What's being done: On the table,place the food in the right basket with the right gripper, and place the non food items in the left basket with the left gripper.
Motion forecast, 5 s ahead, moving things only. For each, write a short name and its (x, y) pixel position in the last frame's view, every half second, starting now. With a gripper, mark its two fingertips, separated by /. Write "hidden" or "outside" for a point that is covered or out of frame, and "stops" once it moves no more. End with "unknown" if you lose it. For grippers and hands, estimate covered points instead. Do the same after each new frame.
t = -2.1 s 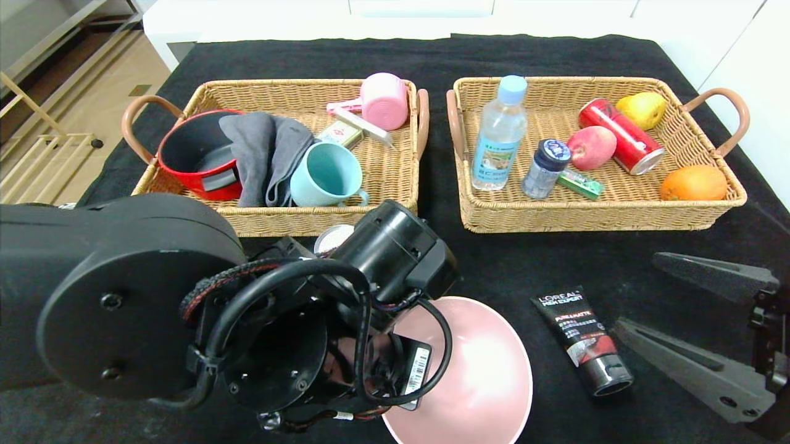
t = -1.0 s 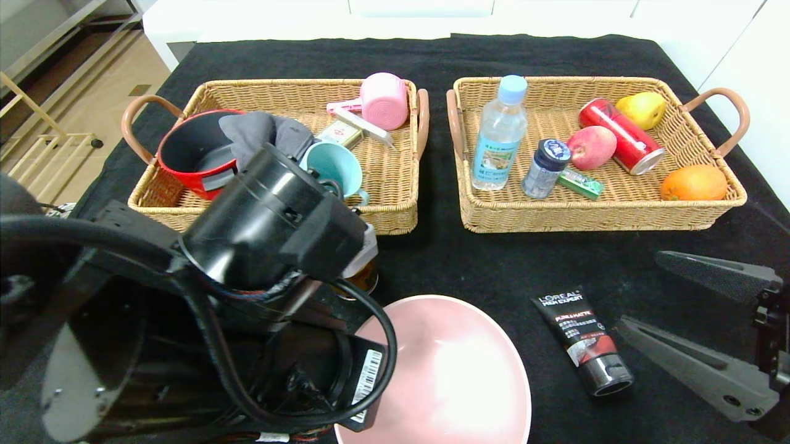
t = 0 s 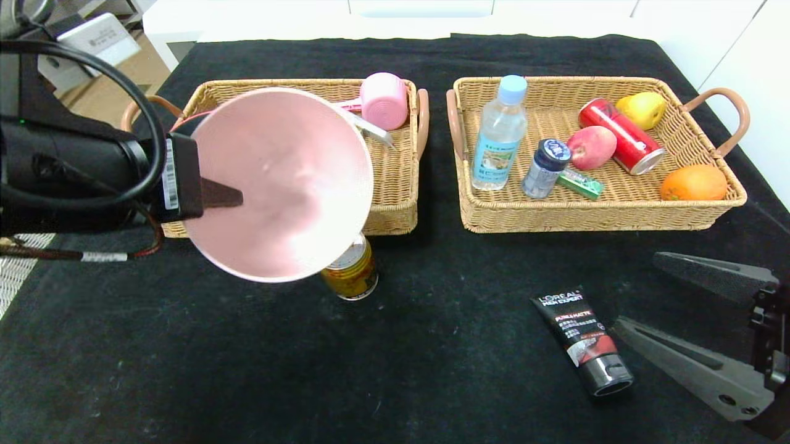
pink bowl: (275, 185) (255, 116) (253, 74) (266, 71) (291, 100) stops
robot's left gripper: (226, 200)/(233, 199) (202, 124)/(208, 122) (210, 101)/(215, 99) (225, 95)/(230, 93) (223, 106)/(244, 98) (209, 109)/(254, 91) (199, 104)/(258, 81) (232, 155)/(302, 146) (262, 217)/(336, 222) (295, 244)/(368, 258) (310, 253)/(379, 268)
robot's right gripper: (623, 322)/(659, 260) (624, 321)/(660, 259) (624, 319)/(661, 258) (626, 314)/(663, 255) (629, 311)/(666, 252) (629, 311)/(666, 252) (630, 310)/(667, 251) (633, 309)/(670, 250) stops

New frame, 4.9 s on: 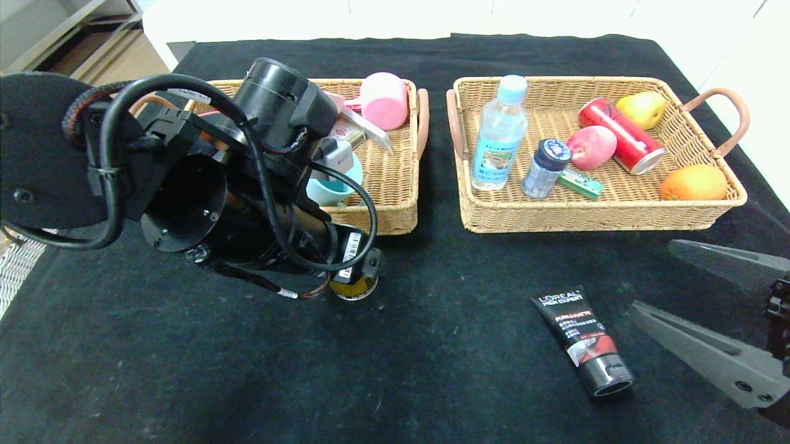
gold drink can: (346, 263) (346, 263) (346, 263) (346, 262) (357, 257) (403, 250) (453, 252) (468, 259) (477, 265) (486, 271) (486, 271)
robot's left gripper: (309, 252)/(378, 266) (311, 257)/(378, 271) (321, 261)/(371, 271) (325, 263)/(368, 271) (330, 257)/(374, 267) (377, 249)/(425, 262) (430, 248)/(479, 266) (461, 250)/(508, 269) (460, 257)/(514, 279) (451, 252)/(517, 279) (402, 258)/(477, 300)
robot's right gripper: (637, 307)/(674, 248) (638, 306)/(675, 247) (640, 305)/(677, 246) (641, 304)/(678, 245) (648, 304)/(684, 245) (654, 297)/(691, 238) (671, 291)/(705, 231) (682, 297)/(713, 232) (687, 288)/(719, 225) (684, 292)/(716, 229) (659, 318)/(694, 257)

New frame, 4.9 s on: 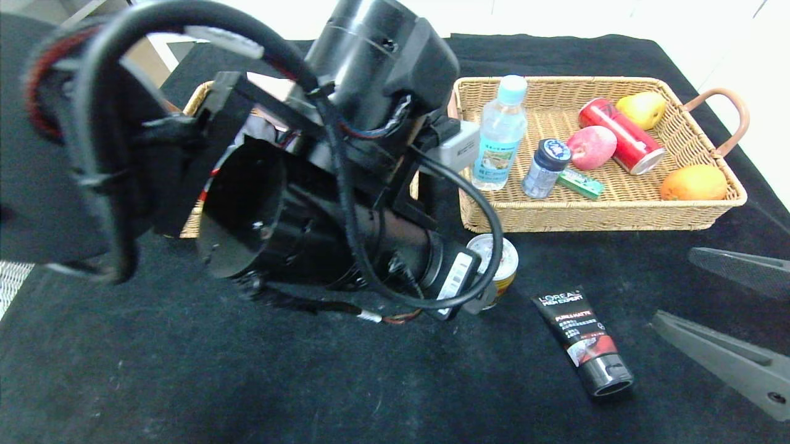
gold drink can: (486, 271) (486, 271) (486, 271) (486, 271) (486, 271) hidden hidden hidden hidden (519, 233) (582, 188)
robot's left gripper: (412, 250)/(488, 288) (352, 279)/(417, 337) (273, 277)/(324, 338) (251, 259)/(304, 315) (230, 238)/(286, 294) (224, 235)/(279, 294) (224, 237)/(279, 298) (225, 238)/(279, 299) (226, 240)/(280, 301) (230, 244)/(283, 304) (237, 250)/(288, 312)
robot's right gripper: (662, 316)/(696, 255) (642, 315)/(688, 267) (599, 301)/(662, 258) (516, 247)/(608, 227) (451, 255)/(539, 251) (444, 260)/(523, 260) (451, 268)/(506, 269) (453, 272)/(503, 272) (455, 269)/(507, 269) (491, 229)/(545, 227) (566, 165)/(622, 167)

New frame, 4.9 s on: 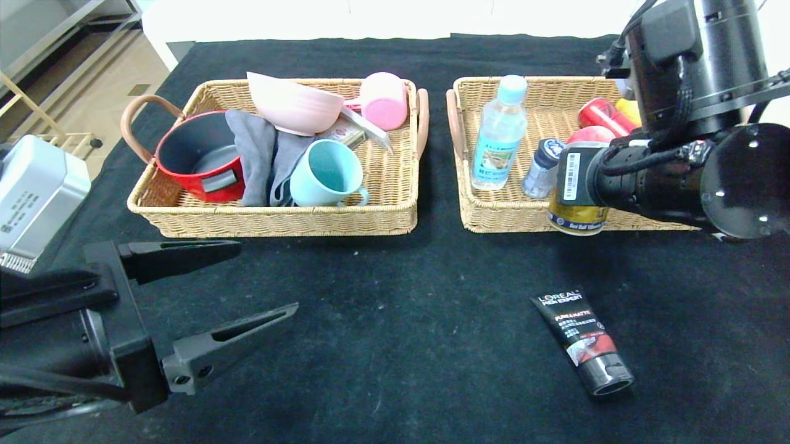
gold drink can: (583, 189) (576, 183) (570, 178) (566, 174) (570, 175) stops
small blue-lidded jar: (546, 168) (539, 166) (533, 164) stops
robot's right gripper: (558, 173)/(614, 175) (592, 133)/(647, 137) (583, 135)/(644, 140) (577, 137)/(649, 142) (573, 206)/(656, 197) (569, 292)/(652, 277) (559, 338)/(639, 322) (554, 352)/(631, 336) (564, 354)/(615, 344) (573, 355)/(608, 348) (570, 356)/(605, 350)

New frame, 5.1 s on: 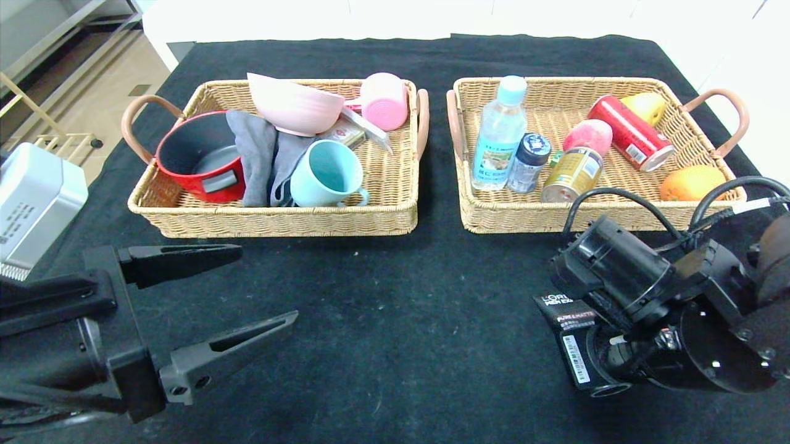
black L'Oreal tube: (585, 340) (571, 332) (523, 292) (443, 281) (373, 292) (371, 296) stops
robot's left gripper: (238, 254)/(288, 320) (238, 255)/(288, 323) (236, 254)/(286, 323) (225, 248)/(275, 319) (216, 245)/(266, 319) (214, 245)/(264, 318) (214, 244)/(265, 316) (211, 242)/(262, 313) (218, 245)/(270, 312) (221, 247)/(273, 312) (211, 241)/(268, 302)
robot's right gripper: (569, 357)/(604, 351) (558, 350)/(594, 342) (507, 313)/(545, 306) (429, 301)/(467, 294) (365, 296)/(403, 291) (355, 305)/(391, 301) (345, 306)/(402, 301) (355, 318)/(427, 303) (433, 351)/(490, 307) (559, 409)/(574, 326) (606, 405)/(620, 318)

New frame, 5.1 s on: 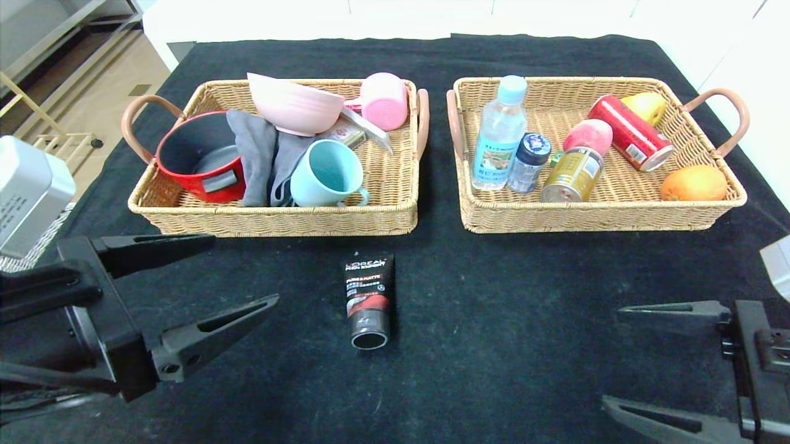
robot's left gripper: (213, 242)/(269, 302) (213, 239)/(274, 295) (231, 249)/(303, 272) (260, 257)/(336, 251) (289, 274)/(367, 269) (315, 286)/(391, 284) (323, 296)/(396, 295) (326, 306)/(399, 306) (328, 310)/(397, 311) (345, 311)/(379, 311) (346, 312)/(379, 312)
robot's right gripper: (609, 400)/(624, 315) (625, 370)/(646, 298) (621, 362)/(645, 296) (622, 362)/(645, 295) (622, 359)/(645, 293) stops

